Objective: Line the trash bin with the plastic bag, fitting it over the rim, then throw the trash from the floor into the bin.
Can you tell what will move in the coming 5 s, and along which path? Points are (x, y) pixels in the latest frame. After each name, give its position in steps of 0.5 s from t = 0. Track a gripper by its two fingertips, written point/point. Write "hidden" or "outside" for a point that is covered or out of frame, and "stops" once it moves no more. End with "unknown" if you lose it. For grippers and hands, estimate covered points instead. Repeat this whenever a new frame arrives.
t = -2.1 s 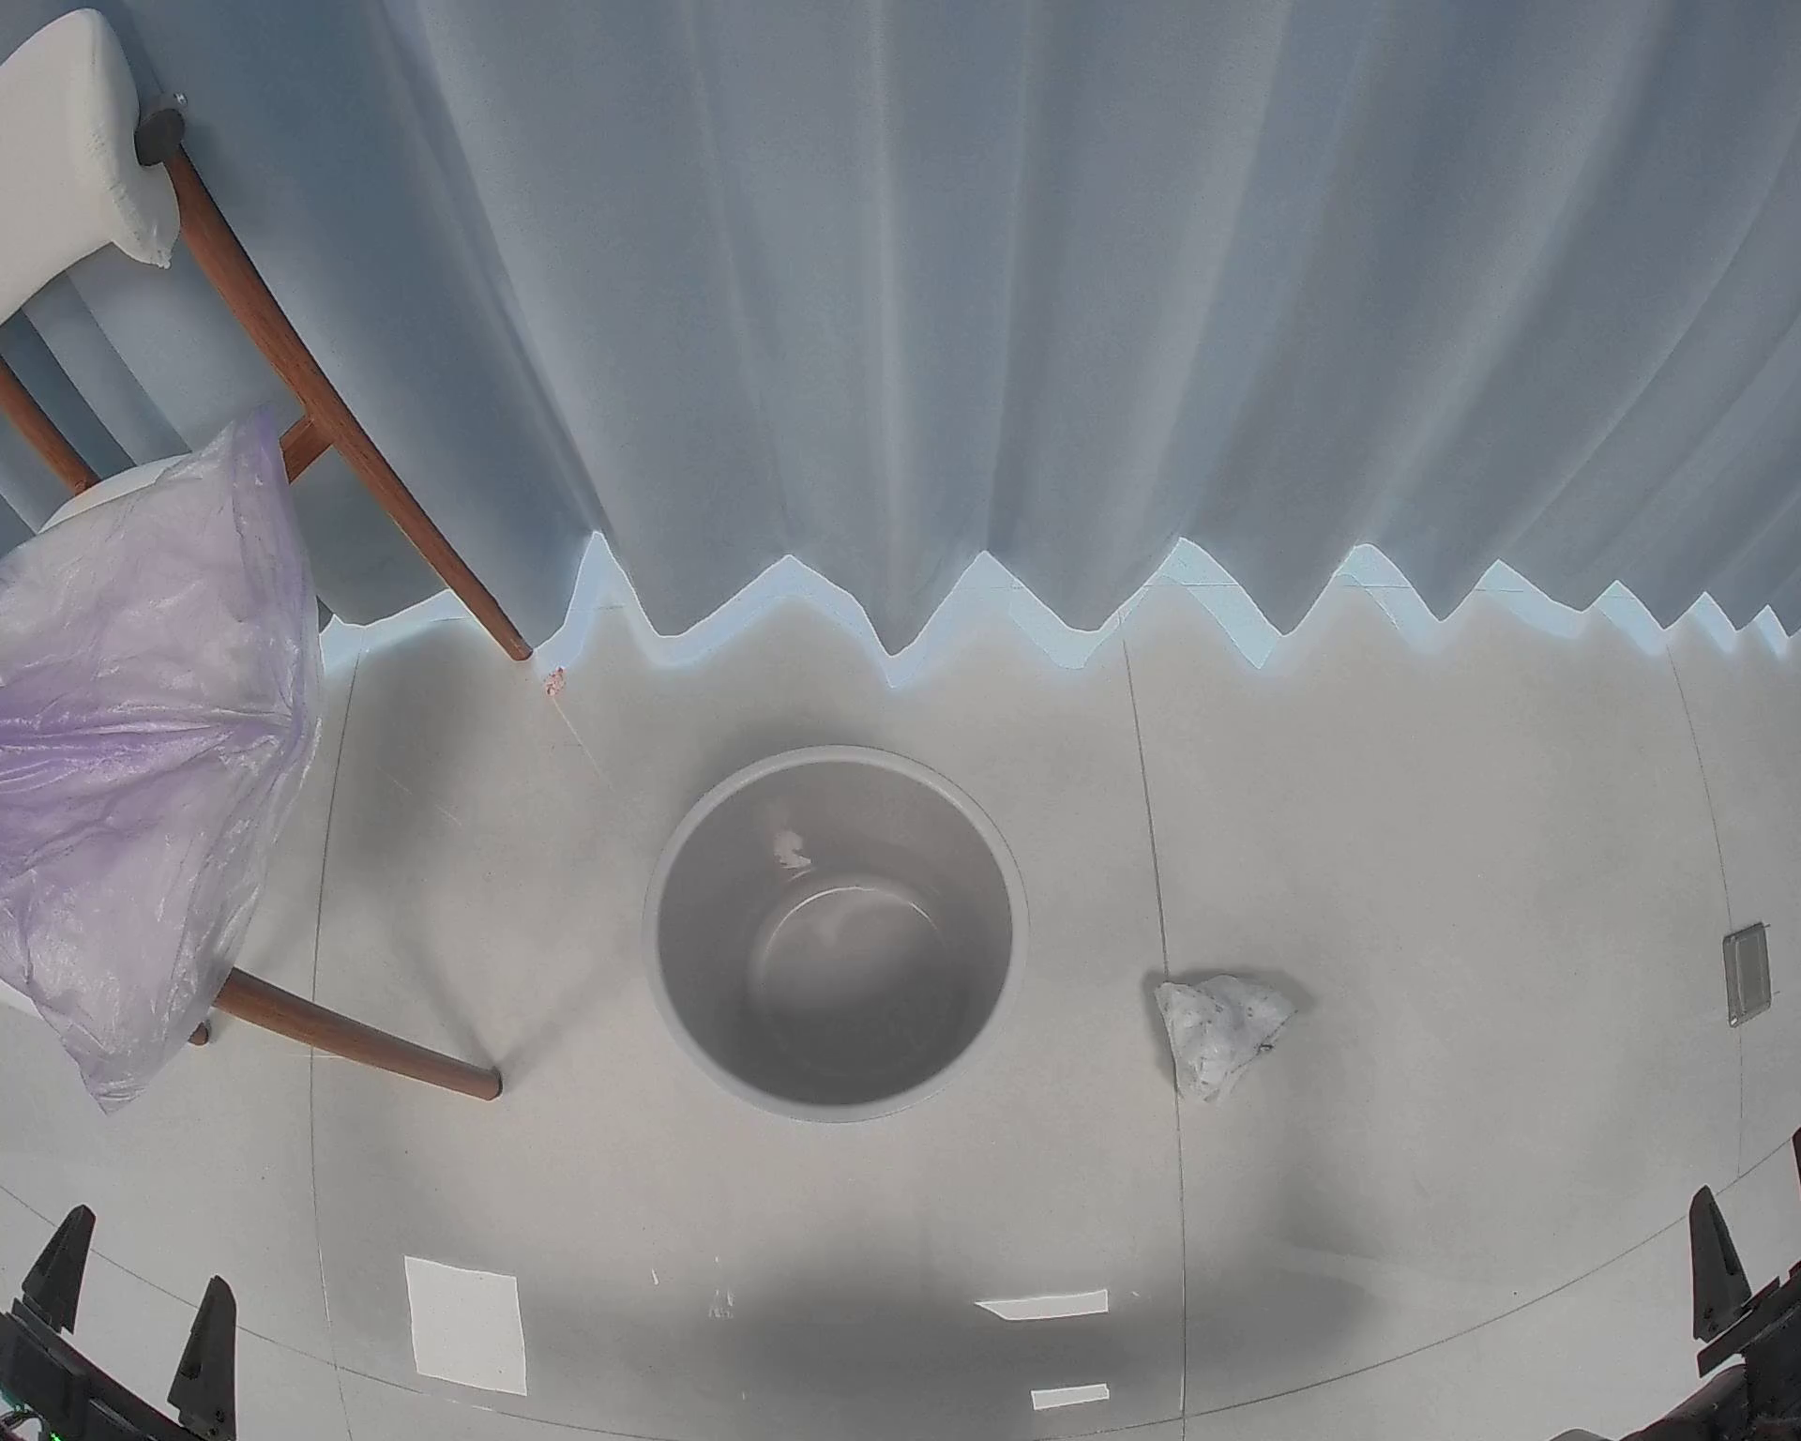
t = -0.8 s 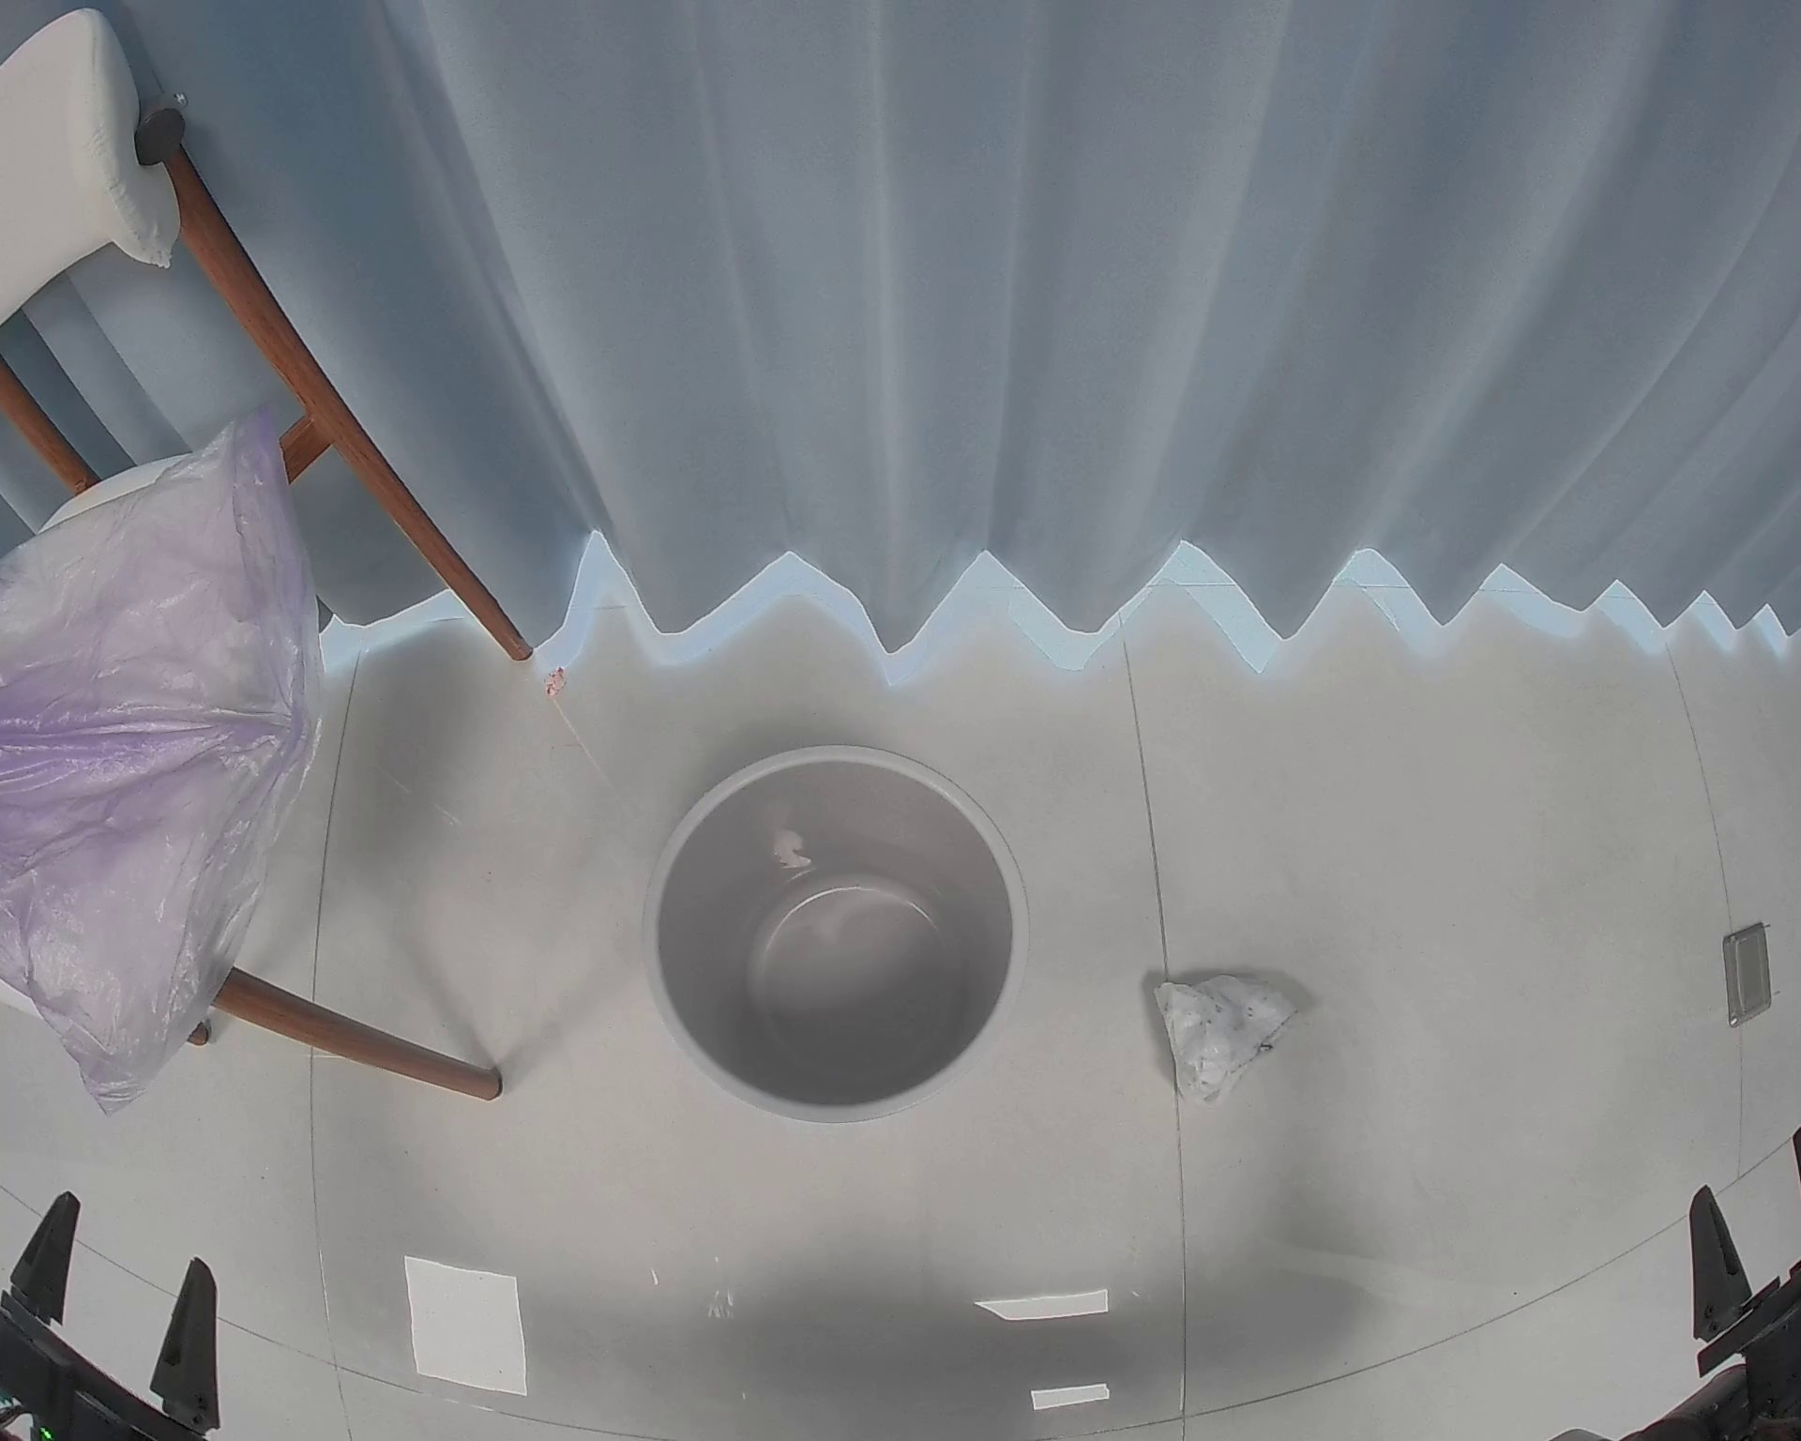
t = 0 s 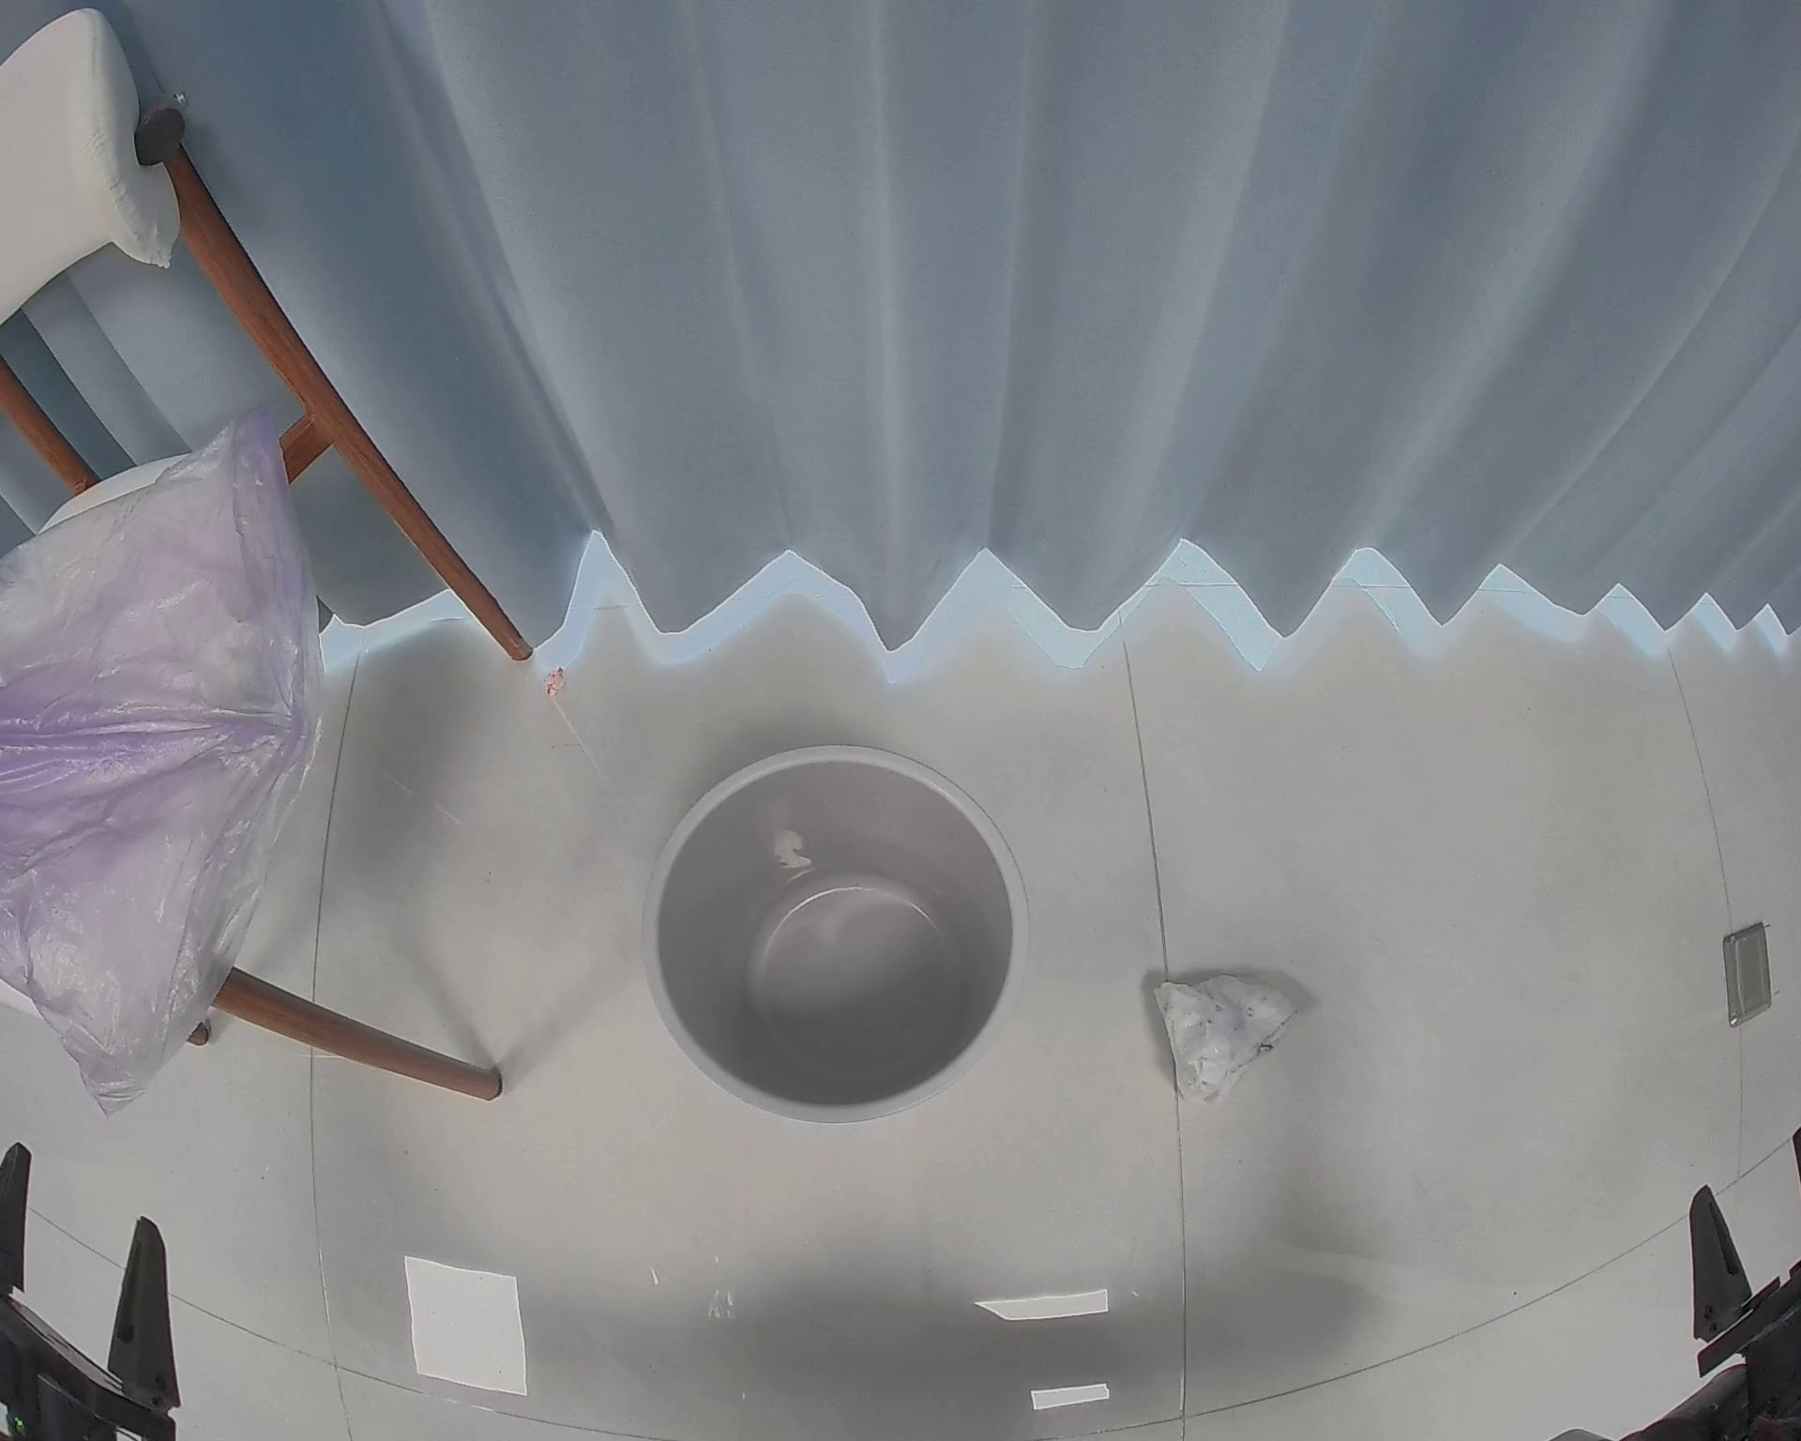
robot's left gripper: (22, 1150)/(144, 1224) outside/(56, 1162) outside outside outside/(52, 685) (98, 721)/(204, 757) (156, 788)/(273, 832) (182, 789)/(320, 874) (189, 759)/(329, 855) (181, 738)/(318, 839) (209, 665)/(334, 775)

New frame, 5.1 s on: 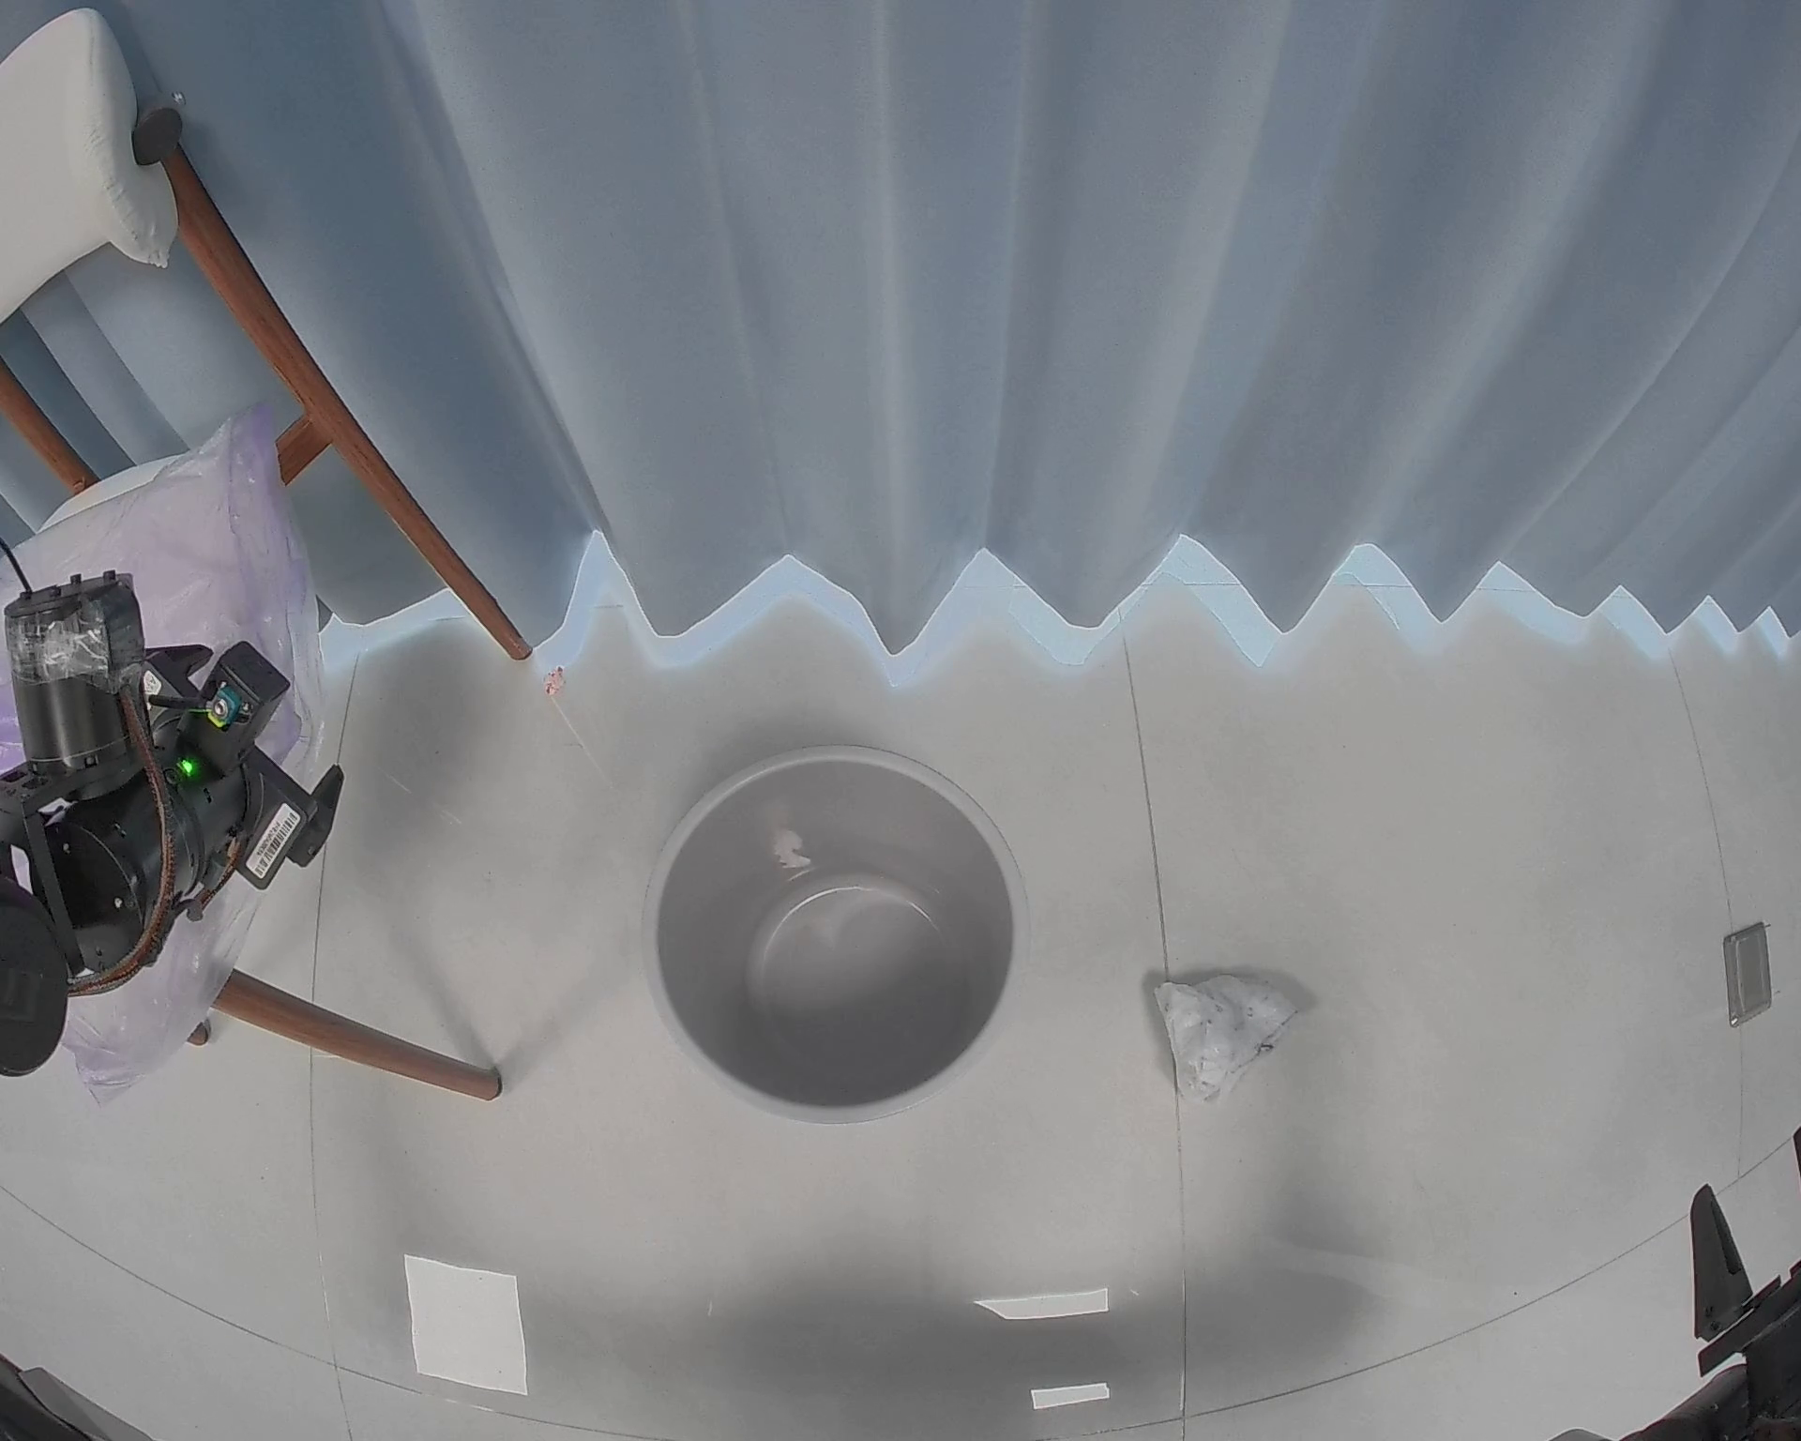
purple plastic bag: (141, 740) (137, 737) (140, 734) (176, 745) (238, 767) (294, 800) (318, 823) (362, 808) (405, 805) (450, 818) (506, 797)
robot's left gripper: (207, 659)/(328, 772) (226, 684)/(272, 730) (223, 709)/(229, 714) (279, 703)/(286, 704) (369, 718)/(376, 718) (457, 801)/(465, 803) (497, 812)/(504, 814) (567, 784)/(575, 786) (631, 785)/(639, 788) (693, 784)/(702, 788) (751, 724)/(761, 728)

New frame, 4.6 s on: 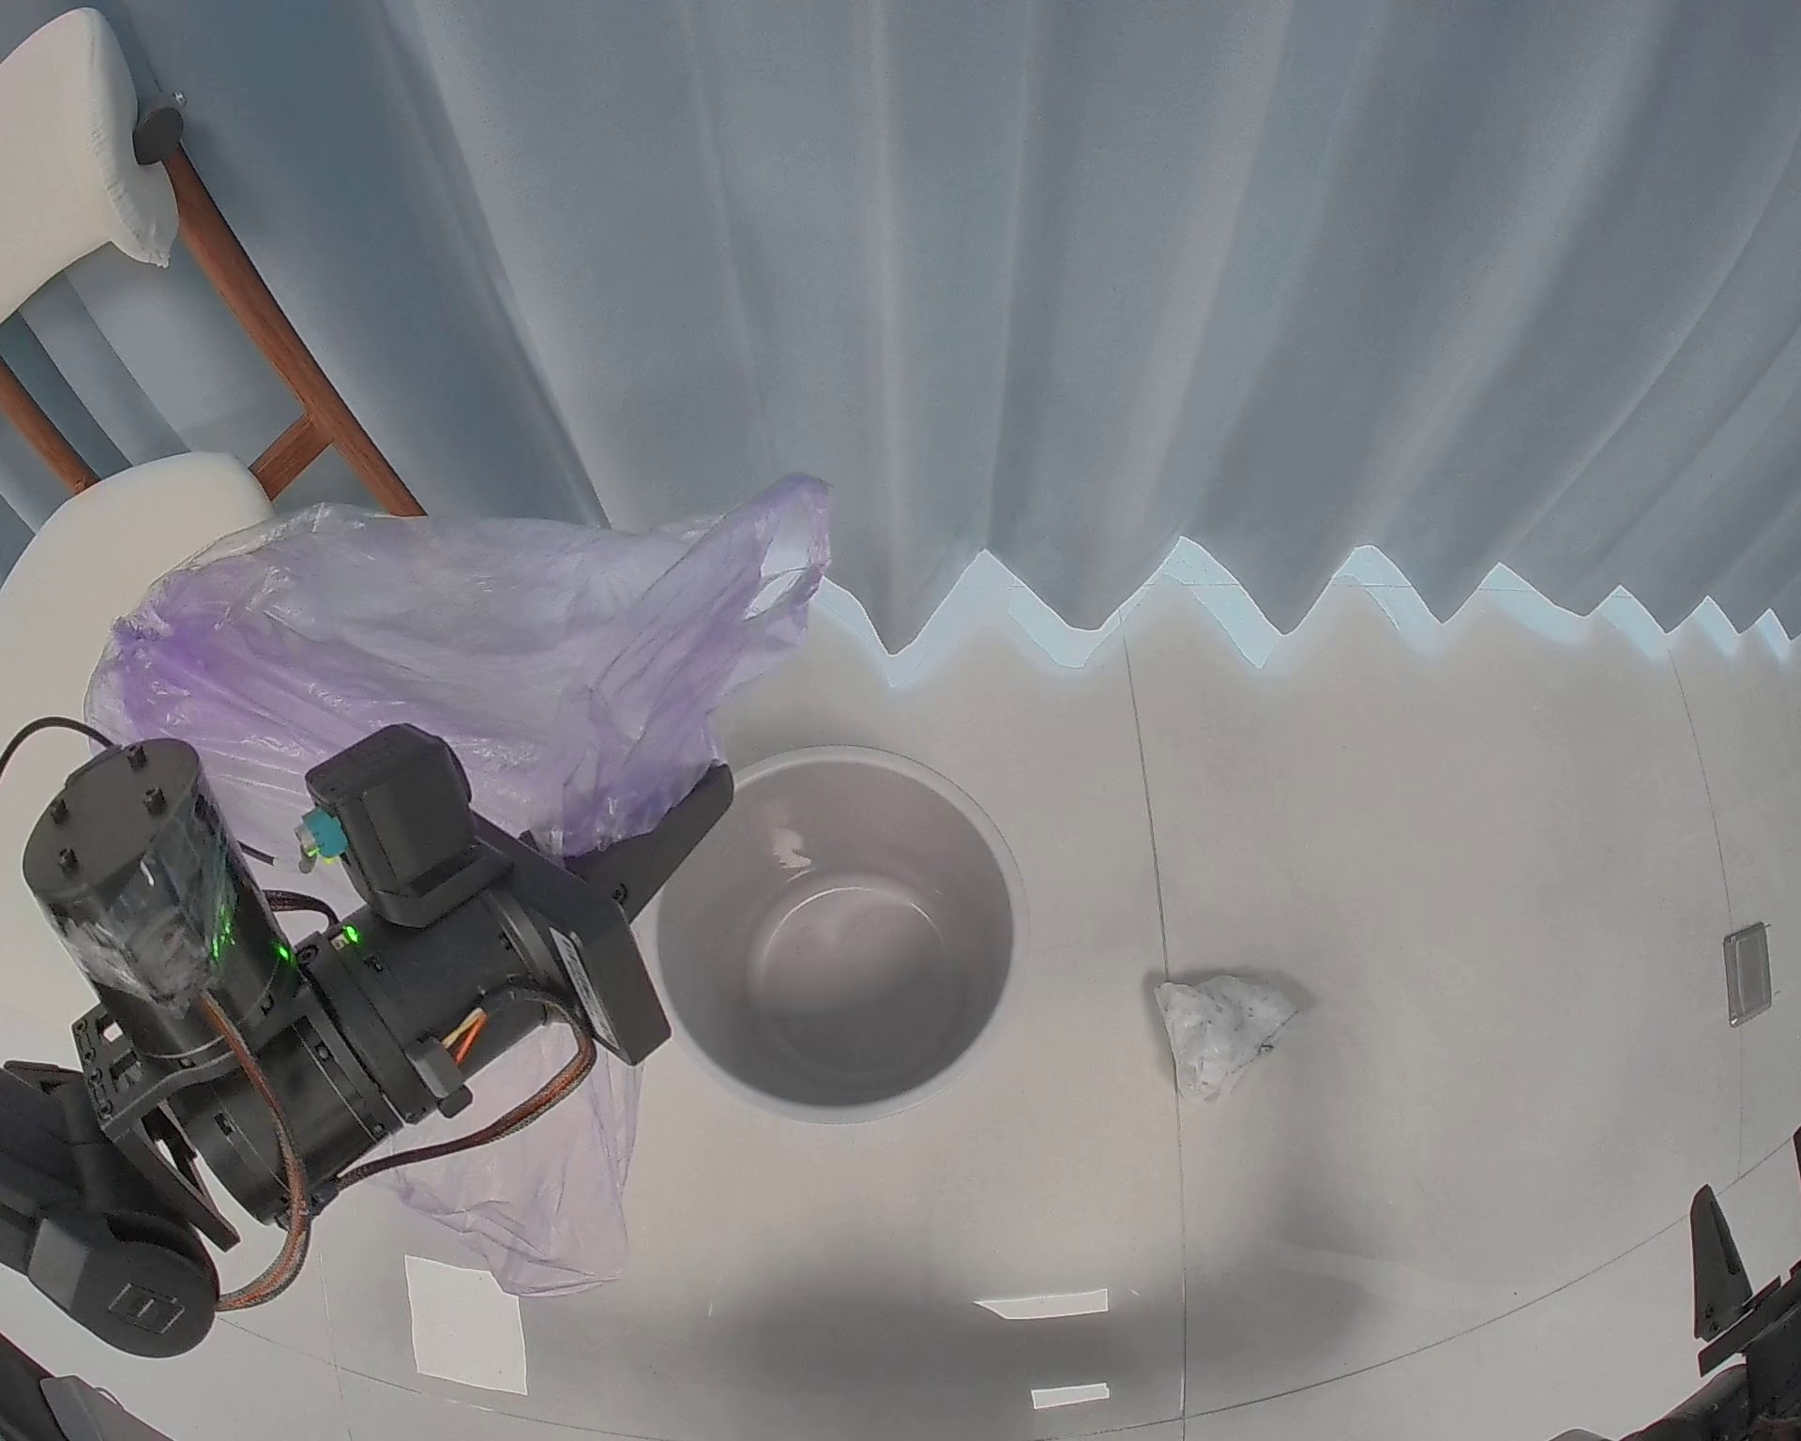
purple plastic bag: (459, 822) (518, 791) (611, 782) (795, 914) (828, 927) (839, 932) (870, 934) (864, 932) (779, 902) (697, 847) (672, 836)
robot's left gripper: (712, 776)/(721, 779) (763, 708)/(772, 712) (862, 761)/(873, 767) (928, 879)/(940, 887) (932, 861)/(944, 868) (955, 875)/(968, 883) (982, 885)/(996, 894) (935, 884)/(947, 892) (734, 762)/(744, 768) (639, 668)/(649, 671) (613, 648)/(622, 650)

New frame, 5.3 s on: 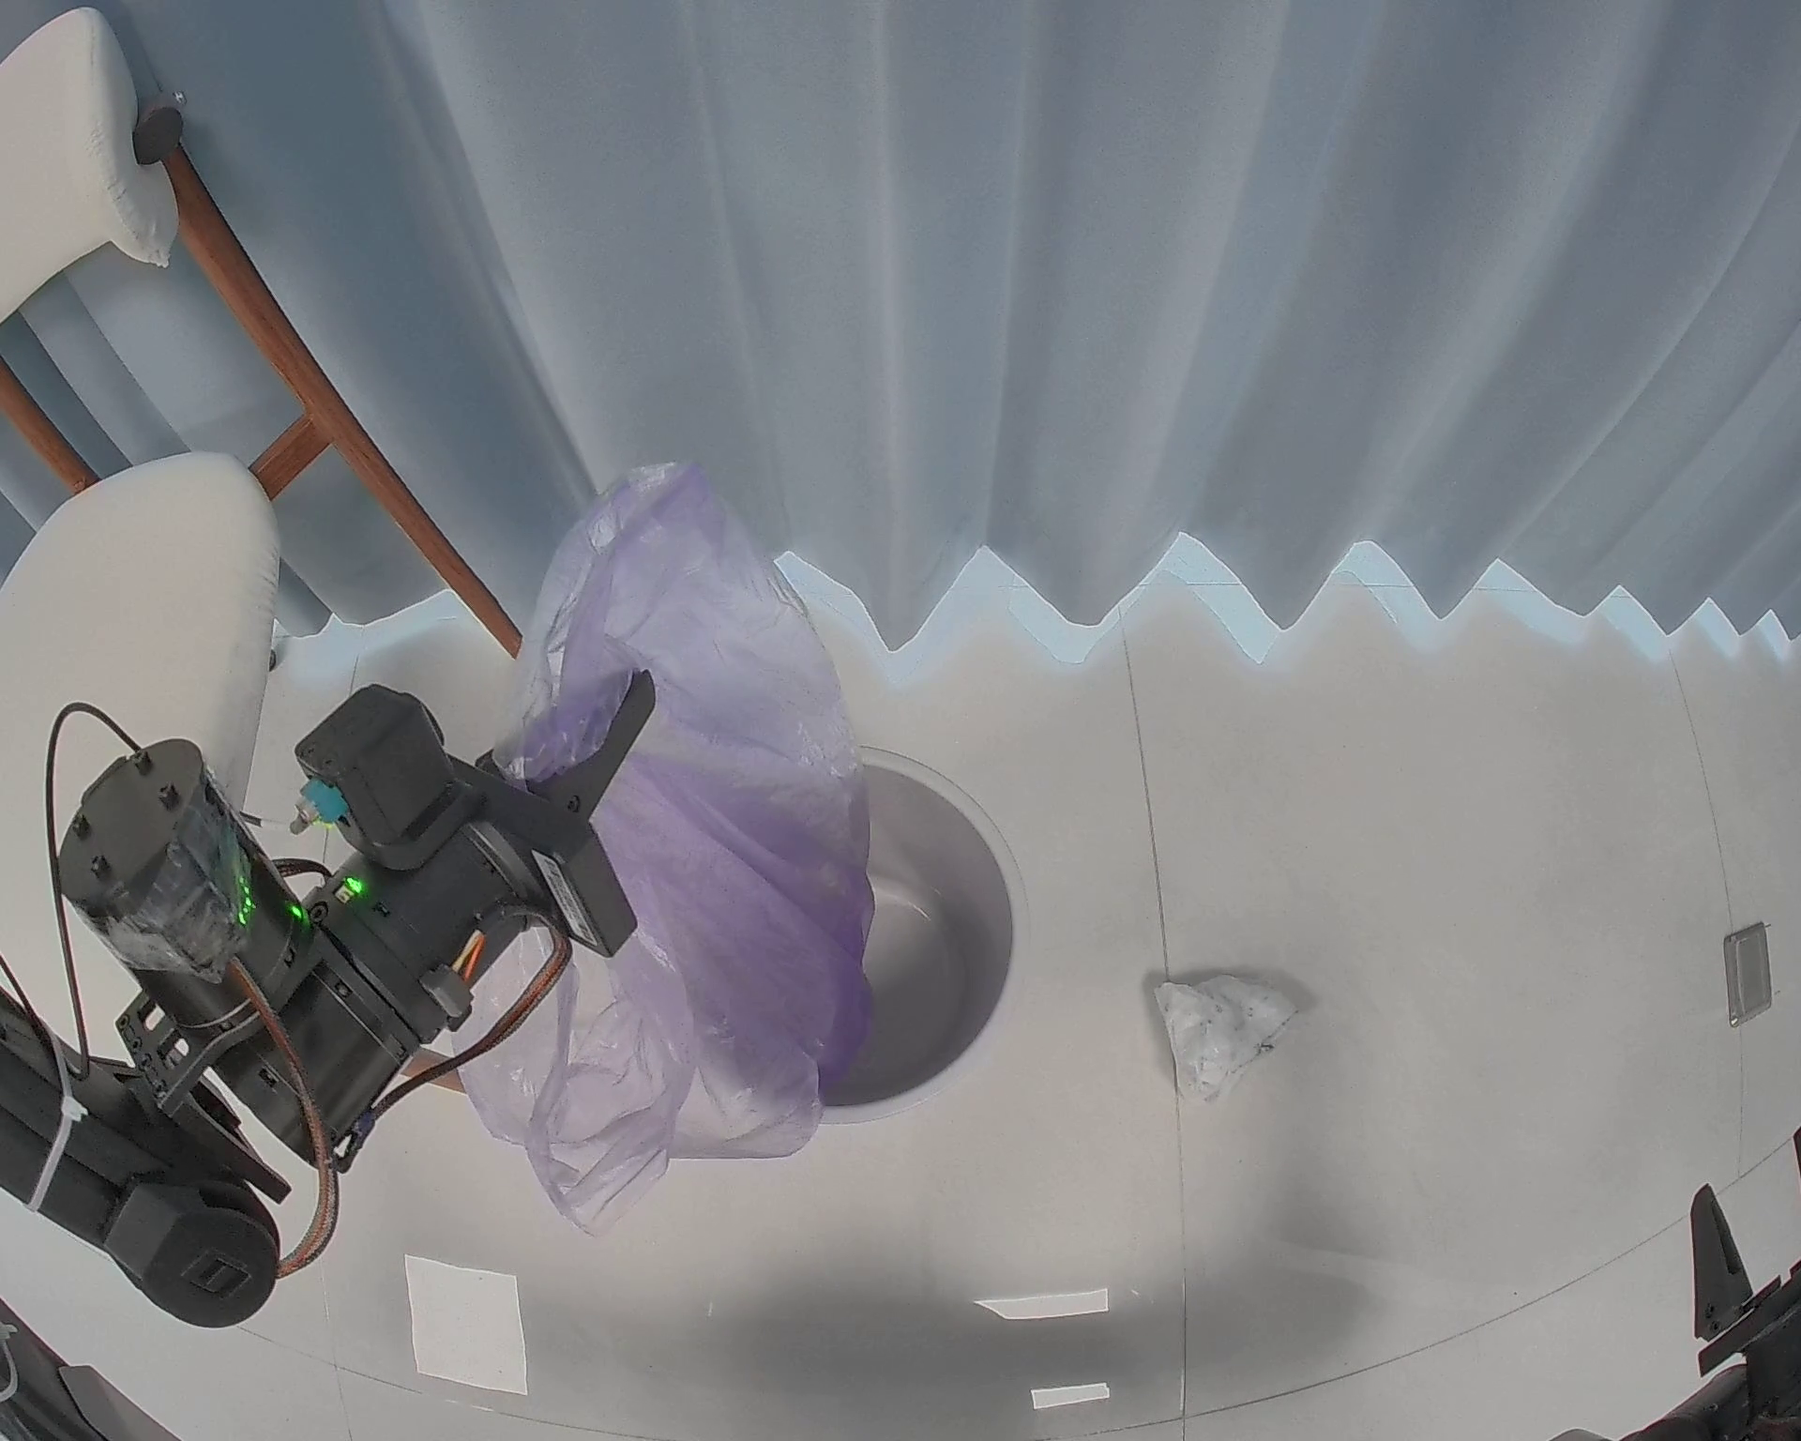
purple plastic bag: (675, 853) (709, 884) (740, 900) (743, 894) (745, 898) (746, 905) (748, 912) (754, 912) (754, 912) (734, 905) (720, 901)
robot's left gripper: (632, 683)/(641, 686) (649, 718)/(658, 721) (667, 763)/(675, 766) (676, 740)/(684, 741) (681, 751)/(689, 753) (685, 744)/(693, 746) (670, 774)/(678, 776) (678, 763)/(685, 765) (686, 760)/(694, 761) (669, 736)/(677, 737) (659, 725)/(667, 726)
robot's right gripper: (1706, 1194)/(1798, 1141) (1706, 1194)/(1798, 1141) (1706, 1194)/(1798, 1141) (1706, 1194)/(1799, 1141) (1706, 1195)/(1798, 1141) (1705, 1196)/(1798, 1141) (1705, 1196)/(1798, 1141) (1692, 1210)/(1790, 1141) outside outside (1573, 849)/(1636, 818)

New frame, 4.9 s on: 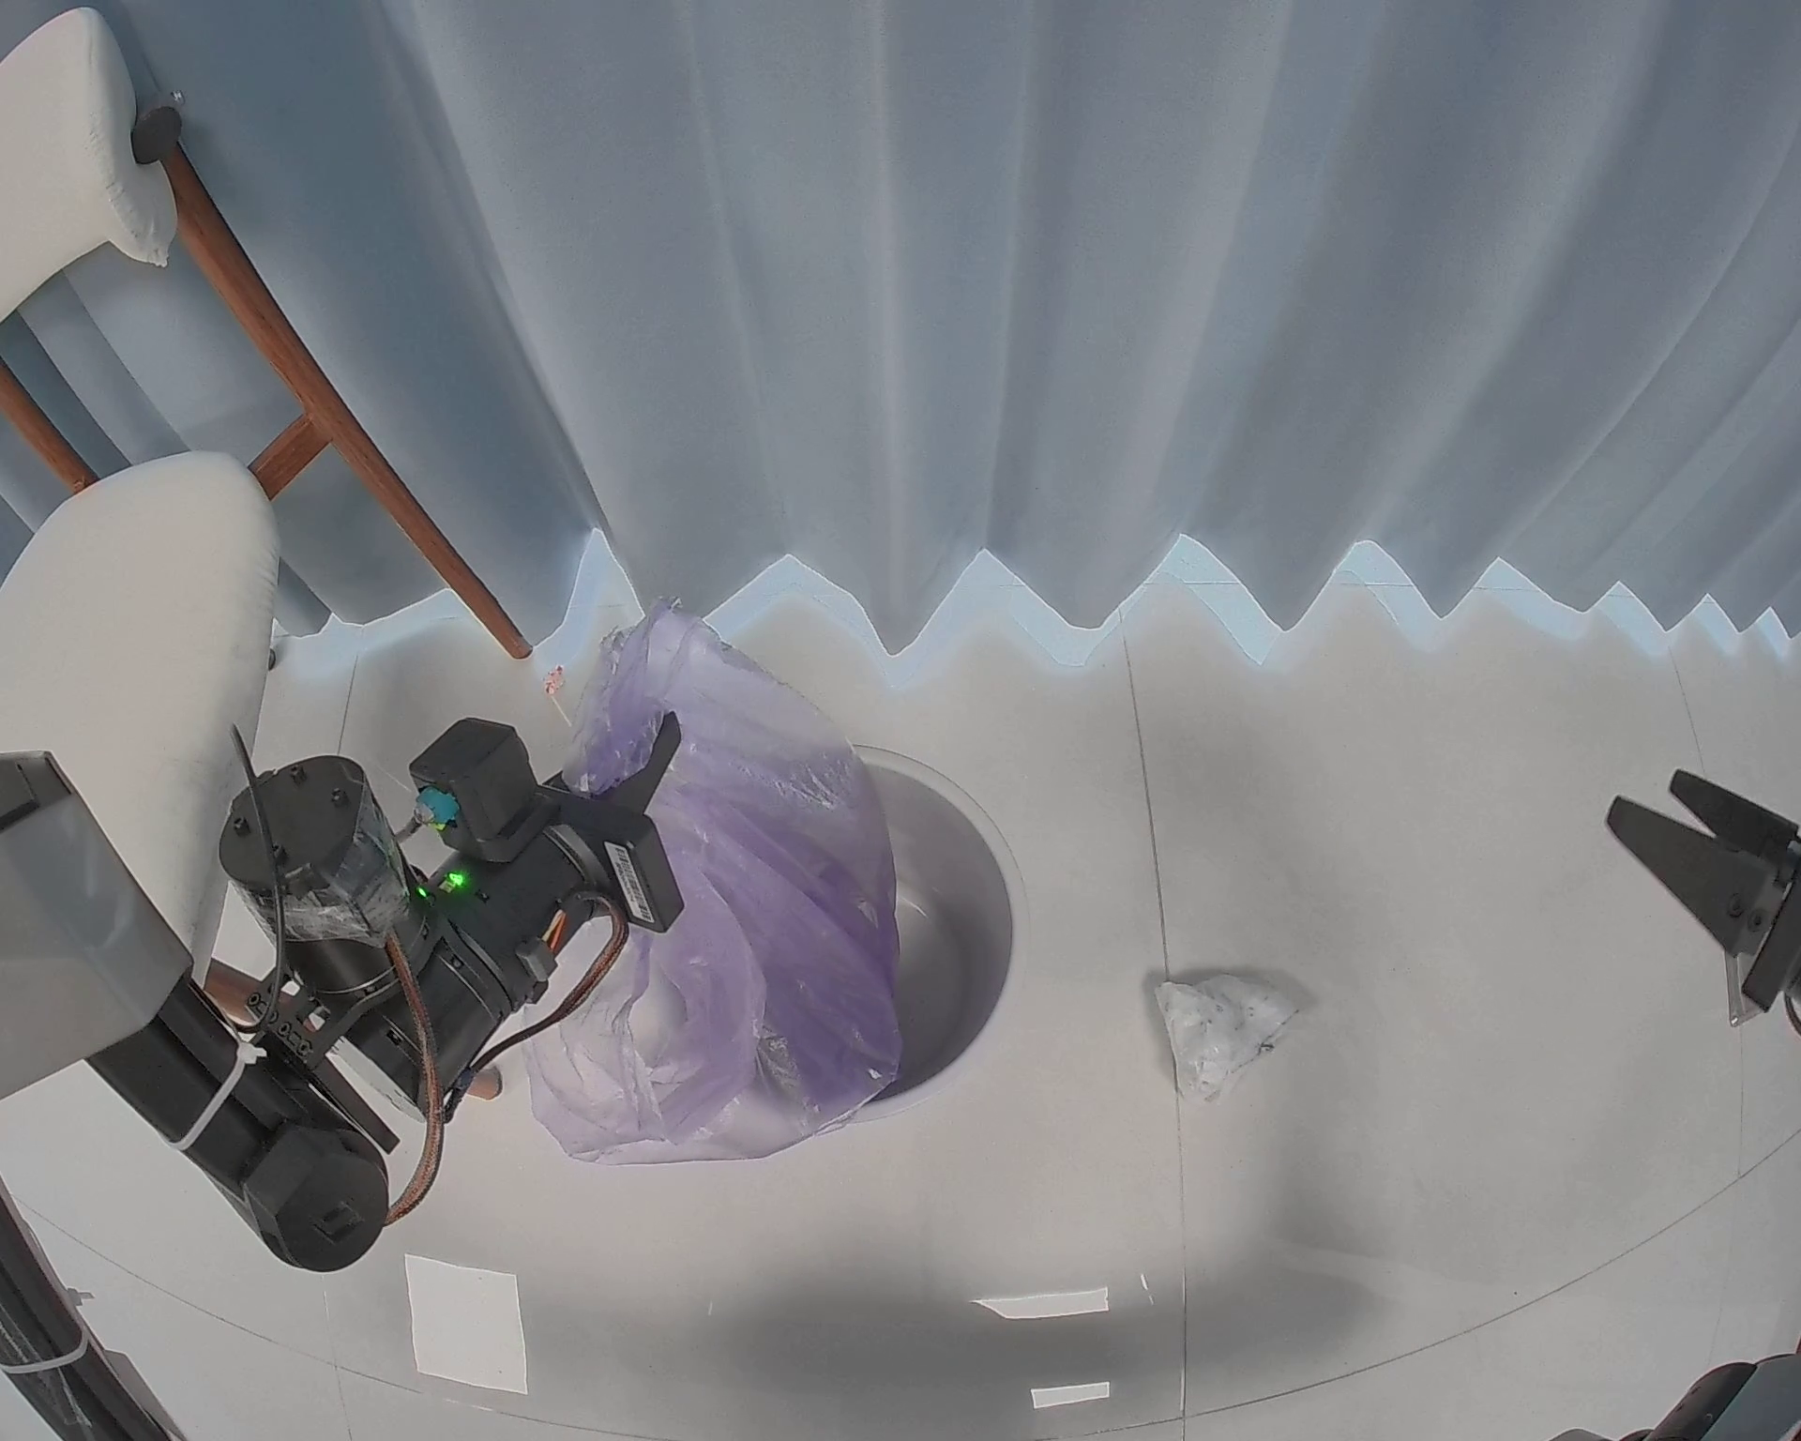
purple plastic bag: (720, 901) (720, 904) (720, 905) (721, 907) (723, 909) (719, 905) (716, 884) (713, 850) (710, 833) (704, 838) (718, 851)
robot's left gripper: (660, 722)/(668, 724) (658, 726)/(666, 728) (659, 730)/(667, 732) (658, 731)/(666, 733) (658, 739)/(666, 741) (658, 731)/(666, 733) (662, 720)/(671, 722) (665, 695)/(674, 697) (658, 683)/(666, 685) (653, 689)/(661, 691) (657, 712)/(665, 714)
robot's right gripper: (1621, 818)/(1678, 795) (1359, 1041)/(1450, 976) (1184, 1336)/(1289, 1227) (1101, 1417)/(1199, 1304) (1015, 1395)/(1109, 1280) outside/(962, 1384) (664, 1367)/(768, 1287) (610, 1147)/(617, 1144) (749, 862)/(756, 861) (738, 966)/(745, 965) (888, 1273)/(895, 1270)

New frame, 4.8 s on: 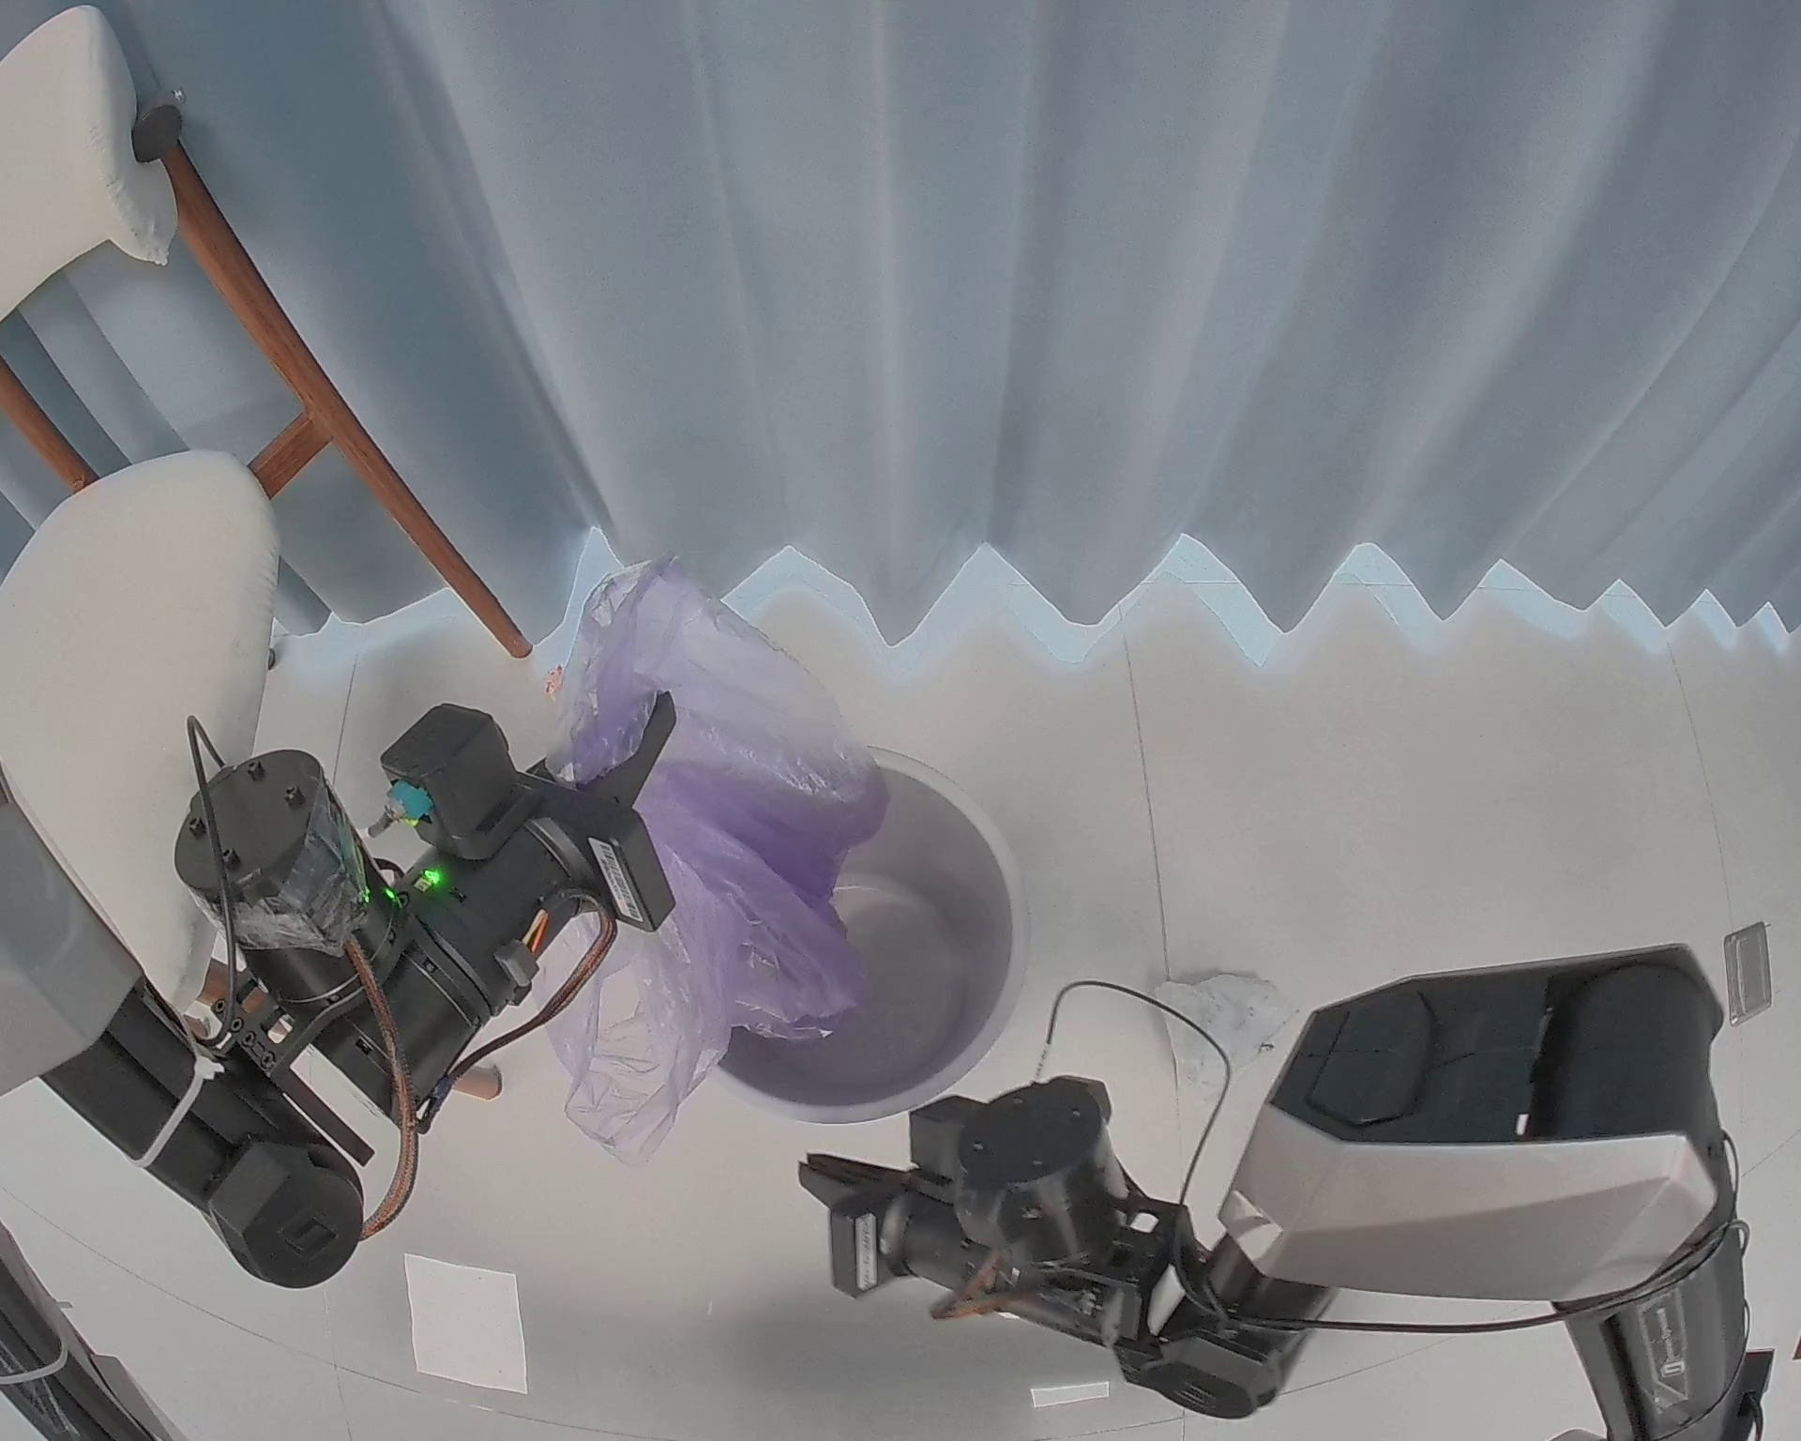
purple plastic bag: (701, 842) (744, 866) (788, 890) (796, 940) (790, 981) (785, 994) (795, 1007) (788, 1044) (782, 1067) (776, 1072) (769, 1079)
robot's left gripper: (654, 704)/(663, 706) (677, 745)/(685, 747) (791, 803)/(799, 809) (792, 932)/(799, 940) (784, 985)/(790, 992) (782, 984)/(788, 991) (787, 1029)/(793, 1037) (855, 1161)/(861, 1169) (850, 1226)/(855, 1235) (827, 1237)/(831, 1245) (819, 1232)/(823, 1240)
robot's right gripper: (807, 1170)/(814, 1168) (1011, 1285)/(1018, 1280) (1107, 1163)/(1113, 1158) (1090, 981)/(1096, 978) (991, 807)/(998, 804) (866, 910)/(873, 906) (1019, 985)/(1052, 974) (994, 1204)/(1115, 1147) (970, 1185)/(1083, 1156) (955, 1148)/(1067, 1130) (887, 1137)/(1004, 1124)

